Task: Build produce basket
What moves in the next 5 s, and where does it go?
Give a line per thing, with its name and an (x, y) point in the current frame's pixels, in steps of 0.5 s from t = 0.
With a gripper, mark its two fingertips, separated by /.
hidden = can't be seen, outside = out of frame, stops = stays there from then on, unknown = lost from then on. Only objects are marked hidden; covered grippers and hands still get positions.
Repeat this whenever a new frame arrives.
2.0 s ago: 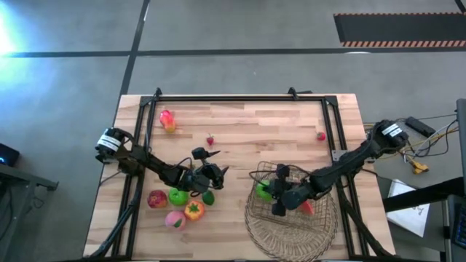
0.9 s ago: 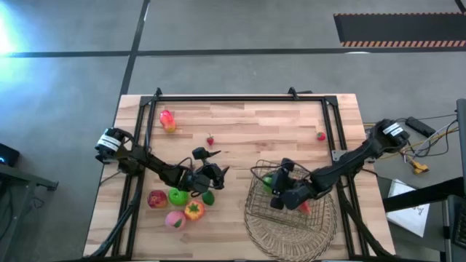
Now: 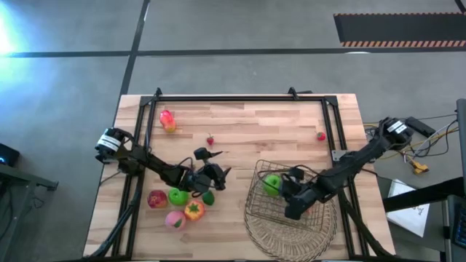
red-orange mango: (167, 122) (167, 122) (167, 122) (167, 122) (167, 122) (167, 122) (168, 121) (171, 121) hidden (220, 116) (226, 121)
robot's left gripper: (223, 152)/(231, 167) (243, 167)/(248, 184) (252, 173)/(254, 190) (243, 167)/(245, 184) (194, 129)/(206, 141) (158, 117)/(174, 122) (160, 121)/(175, 122) (164, 121)/(179, 121) (169, 121)/(181, 122) (196, 116)/(204, 121) (235, 125)/(239, 138)
robot's right gripper: (280, 195)/(280, 195) (279, 188)/(279, 188) (277, 187)/(277, 187) (278, 181)/(278, 181) (265, 181)/(265, 181) (264, 175)/(264, 175) (264, 177)/(264, 177) (267, 185)/(267, 185) (269, 187)/(269, 187) (283, 177)/(283, 177) (276, 160)/(277, 159)

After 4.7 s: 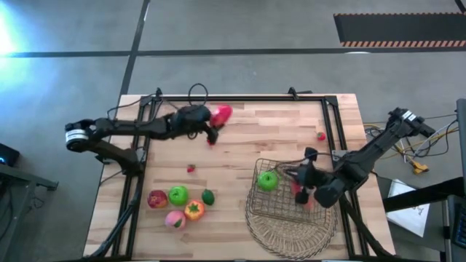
red-orange mango: (220, 116) (229, 125) (239, 133) (244, 139) (244, 139) (248, 145) (273, 168) (279, 193) (281, 199) (284, 200) (288, 201)
robot's left gripper: (218, 117)/(225, 125) (240, 130)/(244, 143) (243, 132)/(247, 145) (243, 133)/(247, 146) (243, 132)/(247, 145) (242, 135)/(245, 152) (236, 137)/(240, 154) (236, 138)/(240, 155) stops
robot's right gripper: (284, 170)/(284, 170) (266, 157)/(268, 152) (253, 146)/(260, 132) (246, 146)/(251, 130) (243, 141)/(248, 129) (247, 142)/(250, 132) (274, 165)/(275, 156) (278, 200)/(278, 190) (279, 208)/(278, 198) (286, 206)/(287, 195) (286, 201)/(287, 190)

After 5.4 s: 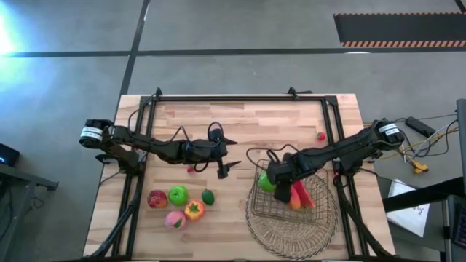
robot's left gripper: (237, 143)/(241, 160) (237, 144)/(240, 161) (236, 144)/(240, 160) (217, 137)/(225, 151) (182, 165)/(191, 177) (147, 189)/(159, 200) (142, 193)/(154, 203) (146, 193)/(158, 203) (148, 195)/(156, 202) stops
robot's right gripper: (278, 185)/(279, 181) (286, 187)/(286, 186) (288, 192)/(288, 192) (274, 166)/(274, 166) (258, 163)/(259, 163) stops

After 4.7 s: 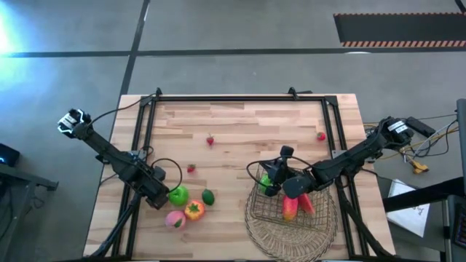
dark red pomegranate: hidden hidden (159, 199) (201, 184) (253, 185) (265, 193) (266, 201) (265, 205) stops
robot's left gripper: (149, 195)/(153, 199) (149, 196)/(154, 199) (153, 198)/(154, 198) (188, 177)/(188, 177) (249, 174)/(249, 174) (262, 186)/(262, 186) (264, 189)/(264, 190) (268, 189)/(267, 192) (247, 171)/(247, 174) (203, 158)/(204, 161) (173, 181)/(174, 183)
robot's right gripper: (259, 163)/(259, 163) (259, 163)/(260, 163) (264, 165)/(264, 165) (286, 171)/(286, 170) (300, 178)/(300, 178) (296, 188)/(296, 188) (296, 187)/(296, 187) (296, 187)/(296, 187) (294, 186)/(294, 186) (272, 176)/(272, 176) (238, 177)/(238, 177)

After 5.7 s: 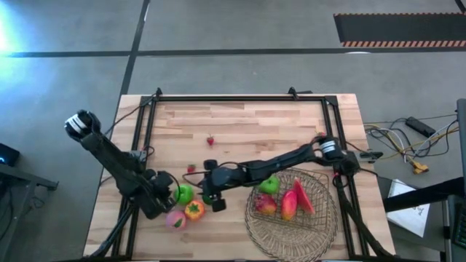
green apple: (183, 194) (188, 194) (194, 194) (218, 179) (254, 178) (279, 180) (283, 181) (282, 183) (281, 185) stops
robot's left gripper: (170, 189)/(172, 192) (184, 188)/(185, 190) (184, 188)/(186, 190) (184, 187)/(186, 189) (188, 182)/(189, 184) (190, 182)/(192, 185) (191, 182)/(192, 185) (190, 184)/(192, 187) (191, 183)/(192, 186) (191, 184)/(192, 186) (193, 191)/(195, 194)
robot's right gripper: (198, 192)/(197, 185) (192, 194)/(191, 187) (191, 189)/(191, 189) (205, 169)/(205, 169) (262, 173)/(262, 172) (284, 173)/(284, 173) (280, 180)/(280, 180) (274, 185)/(274, 185) (280, 180)/(280, 180) (278, 184)/(282, 179) (270, 184)/(274, 177)

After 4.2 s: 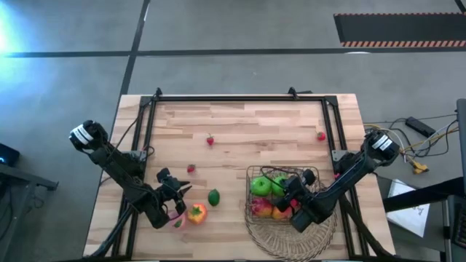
pink peach: (175, 221) (175, 221) (175, 221) (175, 221) (175, 221) (175, 221) (175, 221) (177, 220) (180, 219) (184, 218) (187, 218)
robot's left gripper: (191, 183)/(192, 186) (192, 184)/(193, 187) (196, 191)/(197, 194) (200, 172)/(202, 175) (201, 176)/(201, 179) (162, 207)/(162, 211) (161, 228)/(161, 237) (170, 216)/(170, 231) (178, 211)/(177, 228) (182, 210)/(181, 226) (185, 211)/(184, 225)
robot's right gripper: (281, 182)/(282, 181) (275, 186)/(280, 180) (268, 184)/(271, 178) (267, 180)/(270, 174) (266, 183)/(269, 179) (259, 198)/(261, 196) (253, 204)/(254, 202) (252, 205)/(253, 203) (244, 209)/(245, 207) (228, 212)/(229, 207) (228, 214)/(230, 207)

